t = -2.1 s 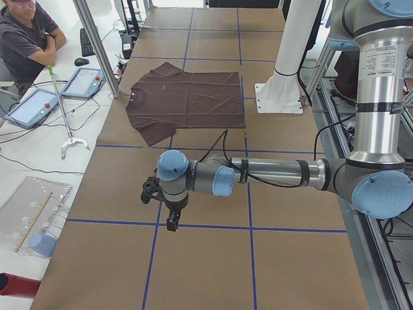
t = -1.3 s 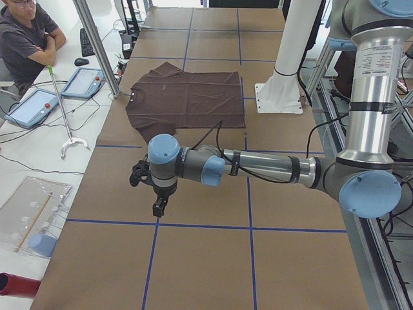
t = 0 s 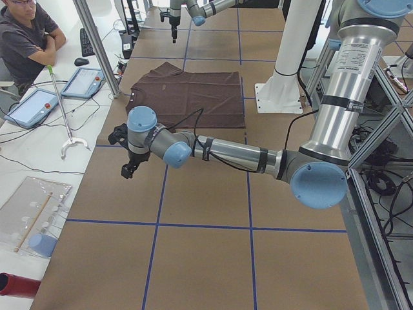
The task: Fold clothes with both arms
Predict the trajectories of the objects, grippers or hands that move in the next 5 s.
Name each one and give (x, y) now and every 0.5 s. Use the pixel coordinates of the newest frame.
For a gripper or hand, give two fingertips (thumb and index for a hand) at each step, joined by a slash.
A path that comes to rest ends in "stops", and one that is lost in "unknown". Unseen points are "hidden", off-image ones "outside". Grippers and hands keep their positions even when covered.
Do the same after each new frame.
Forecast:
robot's right gripper: (175, 42)/(174, 36) (168, 56)/(169, 50) (168, 62)/(170, 56) (168, 65)/(169, 59) (168, 67)/(169, 61) (168, 67)/(169, 62) (166, 67)/(167, 65) (165, 66)/(165, 66) (162, 67)/(162, 67) (160, 74)/(160, 73) (161, 79)/(161, 79)

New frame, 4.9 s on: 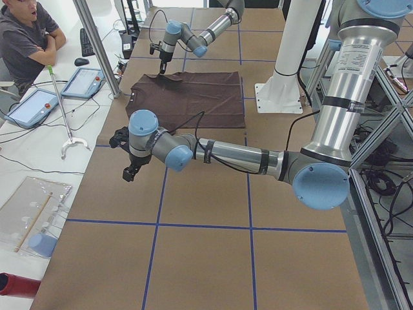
robot's left gripper: (131, 179)/(146, 163) (130, 178)/(144, 162) (129, 158)/(139, 142) (145, 140)/(150, 126) (150, 144)/(153, 131) (151, 149)/(153, 136) (149, 148)/(151, 136) (149, 147)/(150, 139) (149, 143)/(149, 141) (149, 134)/(149, 134) (148, 112)/(148, 112)
robot's right gripper: (161, 79)/(161, 79) (162, 81)/(162, 77) (167, 67)/(169, 61) (178, 50)/(180, 42) (183, 46)/(184, 39) stops

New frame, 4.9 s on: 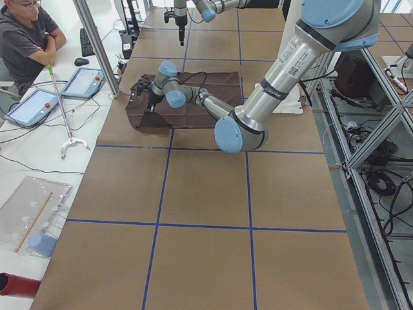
robot's left gripper: (147, 117)/(148, 117) (151, 103)/(151, 103) (156, 104)/(156, 100) (164, 102)/(165, 90) (179, 103)/(183, 90) (186, 101)/(190, 87) (188, 98)/(192, 84) stops
robot's right gripper: (183, 46)/(184, 39) (183, 45)/(184, 38) (184, 45)/(184, 38) (186, 46)/(187, 39) (202, 50)/(203, 43) (220, 63)/(222, 58) (232, 74)/(234, 67) (236, 76)/(237, 69) (237, 75)/(238, 68) (237, 76)/(238, 69) (238, 75)/(238, 72)

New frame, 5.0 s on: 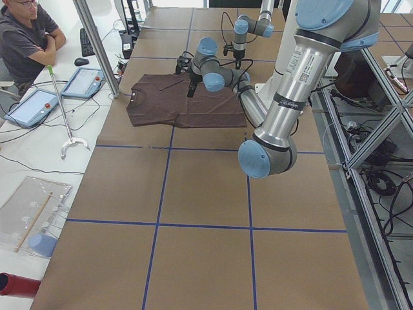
robot's left gripper: (189, 97)/(193, 83) (189, 97)/(193, 84) (197, 99)/(197, 84) (233, 113)/(228, 101) (244, 121)/(237, 110) (244, 125)/(237, 115) (246, 127)/(238, 116) (251, 128)/(243, 117) stops
robot's right gripper: (238, 75)/(238, 72) (238, 73)/(238, 73) (236, 71)/(236, 71) (233, 67)/(233, 67) stops

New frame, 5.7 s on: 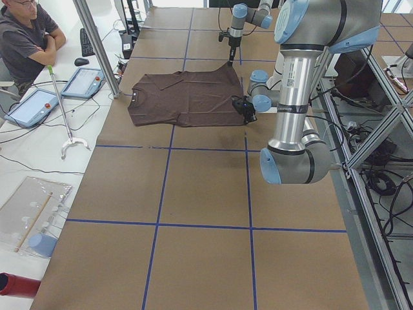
dark brown T-shirt: (188, 98) (193, 97) (198, 95) (202, 95) (205, 95) (205, 96) (200, 96) (194, 97) (191, 97) (187, 97) (185, 98)
robot's left gripper: (245, 124)/(245, 123) (245, 120)/(245, 119) (248, 108)/(248, 107) (261, 96)/(261, 96) (266, 92)/(266, 92) (252, 94)/(252, 94) (230, 100)/(230, 100) (204, 103)/(204, 103) (185, 110)/(185, 109) (174, 118)/(174, 118) (168, 117)/(168, 117)
robot's right gripper: (231, 66)/(231, 66) (231, 65)/(231, 65) (238, 59)/(238, 59) (252, 52)/(252, 52) (254, 52)/(254, 52) (238, 52)/(238, 52) (218, 51)/(219, 51) (204, 51)/(204, 51) (190, 53)/(190, 53) (179, 58)/(179, 57) (172, 61)/(172, 61)

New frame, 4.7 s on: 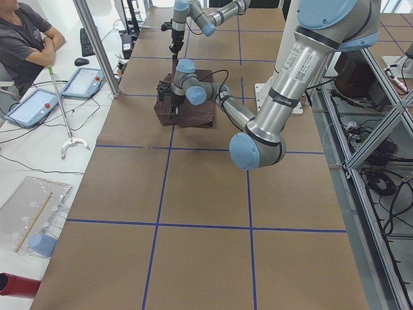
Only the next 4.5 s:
hand on the left: outside outside (20, 82)/(22, 87) (20, 82)/(22, 87) (20, 82)/(21, 87) (14, 81)/(16, 87) (18, 83)/(19, 89) (22, 85)/(23, 91) (27, 84)/(27, 89) (31, 82)/(31, 86)
hand on the right: outside outside (42, 50)/(46, 51) (42, 50)/(47, 52) (43, 51)/(48, 52) (44, 51)/(48, 52) (46, 51)/(52, 52) (49, 52)/(55, 52) stops
robot's left gripper: (171, 118)/(171, 117) (167, 117)/(167, 117) (166, 118)/(166, 118) (165, 118)/(165, 117) (165, 118)/(165, 113) (166, 116)/(165, 104) (167, 113)/(165, 101) stops
robot's right gripper: (175, 59)/(175, 59) (170, 63)/(170, 62) (168, 64)/(169, 63) (168, 64)/(169, 64) (167, 65)/(171, 63) (174, 62)/(180, 59) (197, 66)/(202, 61) (202, 72)/(205, 65) (202, 73)/(205, 67) (203, 72)/(204, 71)

